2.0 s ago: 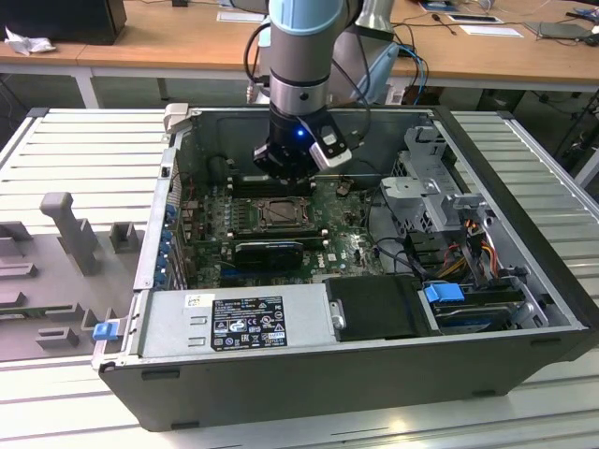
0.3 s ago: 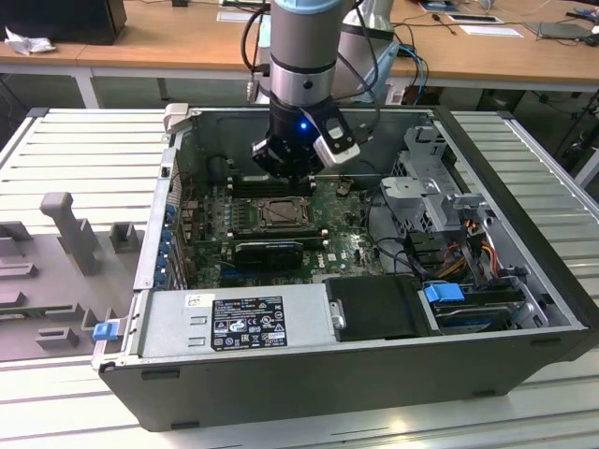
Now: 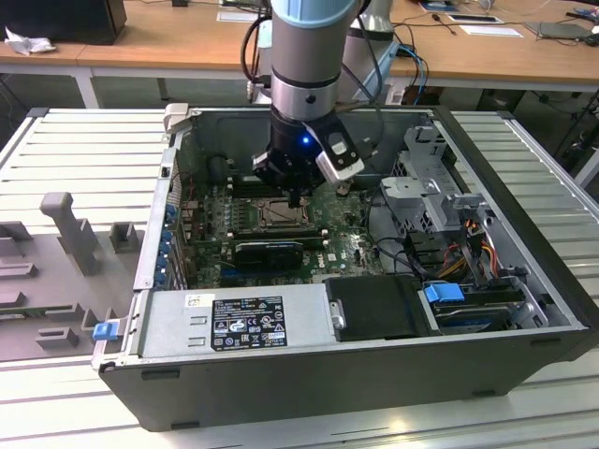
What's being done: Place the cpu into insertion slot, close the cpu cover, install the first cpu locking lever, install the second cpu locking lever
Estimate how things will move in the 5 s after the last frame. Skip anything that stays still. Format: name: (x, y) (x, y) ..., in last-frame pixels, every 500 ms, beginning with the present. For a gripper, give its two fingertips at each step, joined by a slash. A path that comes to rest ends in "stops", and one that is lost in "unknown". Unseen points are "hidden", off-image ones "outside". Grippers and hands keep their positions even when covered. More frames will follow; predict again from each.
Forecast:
gripper: (294, 206)/(294, 206) (291, 215)/(290, 215) (274, 216)/(273, 216) (270, 224)/(270, 224) (263, 225)/(263, 225) (261, 226)/(261, 226) (260, 225)/(259, 225) (259, 225)/(259, 225) (258, 226)/(257, 226) (259, 220)/(258, 220) (266, 216)/(266, 216)

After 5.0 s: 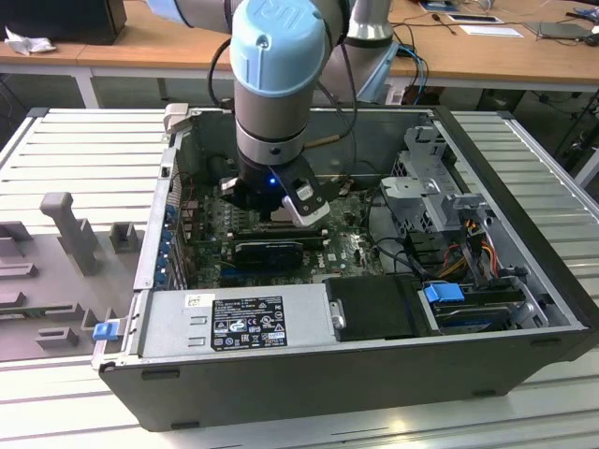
gripper: (266, 216)/(266, 216) (275, 210)/(274, 210) (278, 216)/(278, 216) (272, 216)/(272, 216) (268, 221)/(268, 221) (261, 226)/(261, 226) (261, 229)/(260, 229) (259, 231)/(258, 231) stops

